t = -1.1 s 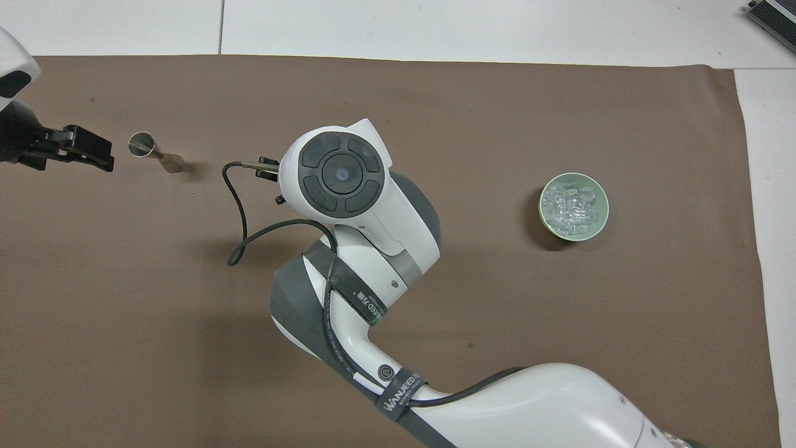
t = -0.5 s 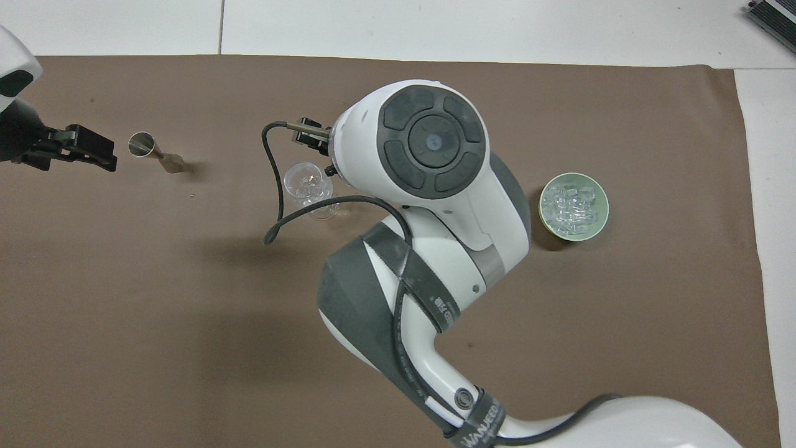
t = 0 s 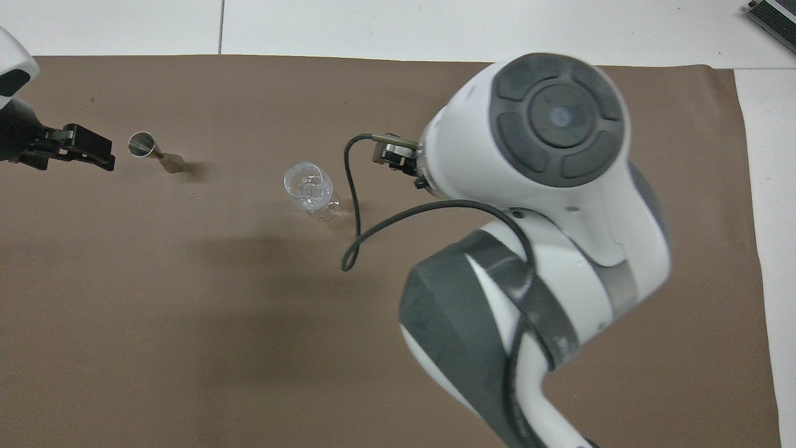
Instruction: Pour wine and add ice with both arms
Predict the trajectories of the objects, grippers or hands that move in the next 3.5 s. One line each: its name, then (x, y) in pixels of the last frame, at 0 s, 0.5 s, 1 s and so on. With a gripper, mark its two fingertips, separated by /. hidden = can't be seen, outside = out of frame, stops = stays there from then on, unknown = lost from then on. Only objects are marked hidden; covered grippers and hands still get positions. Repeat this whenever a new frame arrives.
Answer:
robot's left gripper: (108, 163)/(45, 163) (106, 162)/(42, 162) (104, 161)/(39, 160) (100, 161)/(34, 159) (96, 157)/(30, 156) (95, 154)/(28, 153) (93, 155)/(26, 155) (74, 163)/outside
robot's right gripper: (470, 184)/(407, 164) (640, 204)/(571, 197) (715, 219)/(642, 212) (712, 211)/(639, 204) (718, 209)/(646, 205) (715, 220)/(644, 215) (714, 221)/(643, 217) (715, 213)/(644, 208)

